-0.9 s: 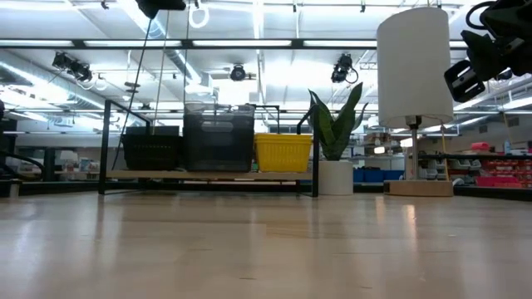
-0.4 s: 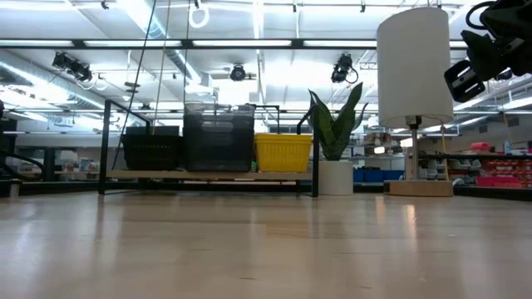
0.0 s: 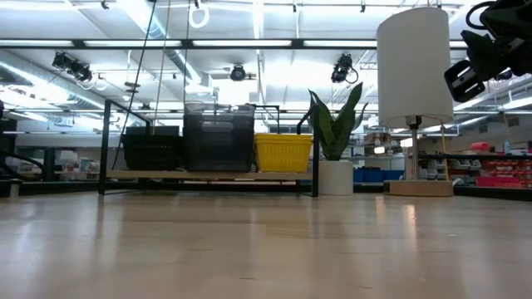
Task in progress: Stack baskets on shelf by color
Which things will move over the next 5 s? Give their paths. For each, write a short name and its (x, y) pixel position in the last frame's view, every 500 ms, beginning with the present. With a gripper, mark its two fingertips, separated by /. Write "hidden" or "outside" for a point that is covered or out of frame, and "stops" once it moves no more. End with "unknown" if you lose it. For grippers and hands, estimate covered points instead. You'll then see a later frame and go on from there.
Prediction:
robot's left gripper: outside outside (119, 14)/(112, 7) (119, 43)/(111, 38) (120, 55)/(113, 52) stops
robot's right gripper: (480, 19)/(460, 36) (480, 19)/(460, 36) (480, 19)/(460, 36) (480, 19)/(460, 36) (480, 19)/(460, 36) (480, 19)/(460, 36) (480, 19)/(460, 36) (470, 28)/(451, 37) (465, 33)/(448, 40) stops

